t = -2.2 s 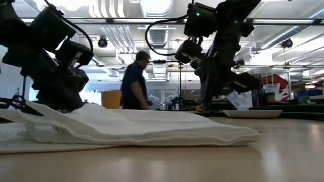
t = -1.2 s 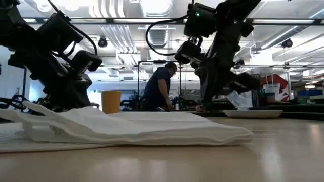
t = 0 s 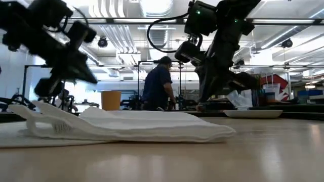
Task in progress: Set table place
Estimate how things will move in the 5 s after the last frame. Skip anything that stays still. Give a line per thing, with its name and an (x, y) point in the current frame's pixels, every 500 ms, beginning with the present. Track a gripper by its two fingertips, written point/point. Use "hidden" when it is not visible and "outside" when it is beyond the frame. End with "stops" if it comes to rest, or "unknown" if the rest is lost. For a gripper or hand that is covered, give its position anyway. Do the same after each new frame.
left gripper: (97, 82)/(95, 83) (106, 96)/(104, 97) (100, 112)/(98, 112) (95, 115)/(92, 115) (90, 110)/(87, 110) (84, 107)/(81, 107) (77, 104)/(73, 105) (75, 110)/(71, 110) (72, 115)/(69, 114) stops
right gripper: (200, 102)/(202, 103) (199, 102)/(202, 103) (199, 102)/(202, 103) (200, 102)/(203, 104) (203, 103)/(206, 104) (201, 105)/(206, 107) (195, 107)/(203, 112) (184, 109)/(201, 116) (182, 112)/(200, 119) (181, 113)/(197, 118) (180, 113)/(192, 116)

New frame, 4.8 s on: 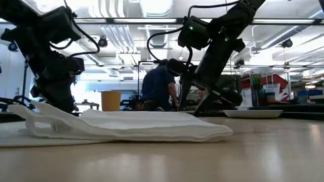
white cloth napkin: (120, 125) (120, 125) (120, 125) (120, 125) (120, 125) (120, 125) (120, 125) (121, 125) (127, 124) (130, 124) (130, 124)
white woven placemat: (35, 133) (35, 133) (35, 133) (35, 133) (35, 133) (35, 133) (35, 133) (36, 133) (44, 132) (47, 132) (48, 132)
left gripper: (73, 116)/(70, 115) (76, 116)/(73, 115) (94, 113)/(91, 112) (106, 101)/(102, 103) (105, 101)/(99, 104) (101, 105)/(94, 107) (98, 108)/(89, 111) (100, 109)/(88, 111) (104, 112)/(91, 112) (100, 112)/(88, 113) (99, 112)/(89, 113)
right gripper: (177, 112)/(192, 116) (183, 113)/(192, 116) (186, 114)/(191, 115) stops

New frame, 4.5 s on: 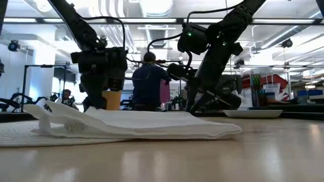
white cloth napkin: (130, 124) (130, 124) (131, 124) (131, 124) (129, 124) (128, 119) (132, 116) (131, 114) (125, 116) stops
left gripper: (100, 112)/(88, 113) (99, 112)/(89, 113) (98, 112)/(89, 113) (97, 114)/(91, 114) (96, 116)/(93, 114) (98, 107)/(96, 105) (99, 101)/(97, 99) (98, 97)/(97, 95) (93, 98)/(93, 96) stops
right gripper: (186, 114)/(190, 115) (186, 113)/(190, 114) (186, 113)/(190, 114) (186, 113)/(190, 114) (186, 111)/(190, 113) (185, 100)/(188, 102) (187, 93)/(190, 95) (188, 88)/(191, 90) (186, 86)/(189, 88) (183, 91)/(188, 94) (175, 95)/(189, 103)

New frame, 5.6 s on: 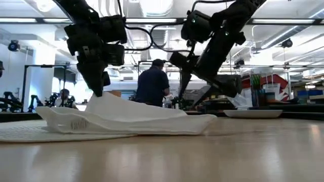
white cloth napkin: (125, 116) (123, 113) (123, 111) (123, 110) (123, 110) (123, 110) (123, 110) (125, 110) (129, 109) (132, 108) (134, 105)
left gripper: (99, 97)/(99, 95) (100, 87)/(100, 84) (99, 83)/(99, 81) (99, 82)/(99, 79) (99, 82)/(99, 79) (99, 82)/(99, 79) (99, 82)/(99, 80) (98, 84)/(98, 81) (95, 86)/(96, 83) (98, 84)/(98, 81) (100, 80)/(100, 78)
right gripper: (179, 101)/(191, 108) (178, 103)/(192, 109) (175, 101)/(189, 108) (172, 98)/(185, 105) (172, 99)/(185, 105) (172, 100)/(183, 105) (174, 101)/(182, 104) (177, 97)/(181, 100) (179, 90)/(182, 93) (175, 83)/(179, 84) (170, 74)/(174, 75)

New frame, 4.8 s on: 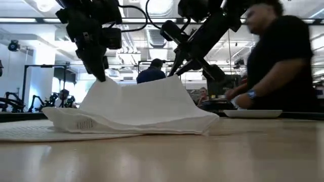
white cloth napkin: (134, 107) (134, 104) (136, 100) (138, 98) (136, 95) (137, 93) (133, 97) (129, 97) (120, 101) (109, 106) (99, 111)
white woven placemat: (55, 130) (55, 130) (55, 130) (55, 130) (55, 130) (55, 130) (48, 131) (46, 131) (38, 132) (32, 132) (26, 133)
left gripper: (102, 82)/(102, 79) (96, 77)/(97, 75) (88, 74)/(89, 71) (86, 74)/(87, 71) (79, 67)/(81, 64) (68, 70)/(71, 67) (66, 73)/(69, 70) (59, 77)/(61, 74) (43, 82)/(45, 79) (28, 95)/(32, 91) (15, 110)/(20, 106)
right gripper: (170, 76)/(174, 77) (170, 71)/(174, 71) (177, 59)/(184, 59) (180, 56)/(187, 56) (185, 54)/(191, 54) (194, 49)/(200, 50) (199, 45)/(203, 49) (195, 43)/(199, 46) (196, 41)/(199, 43) (199, 47)/(202, 50) (201, 56)/(205, 59)

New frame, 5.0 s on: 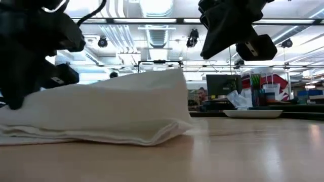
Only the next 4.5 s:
white cloth napkin: (99, 111) (99, 111) (99, 119) (99, 119) (99, 119) (99, 119) (99, 119) (99, 119) (97, 119) (95, 117)
left gripper: (15, 110)/(20, 106) (26, 91)/(47, 96) (11, 72)/(38, 85) (37, 77)/(53, 83) (32, 91)/(50, 95) (28, 103)/(47, 105) stops
right gripper: (201, 56)/(205, 59) (201, 55)/(205, 59) (221, 68)/(233, 79) (174, 82)/(200, 111) (175, 87)/(200, 118) (176, 90)/(200, 124) (173, 90)/(198, 124) (170, 90)/(195, 124) (159, 95)/(182, 133) (158, 86)/(183, 122)

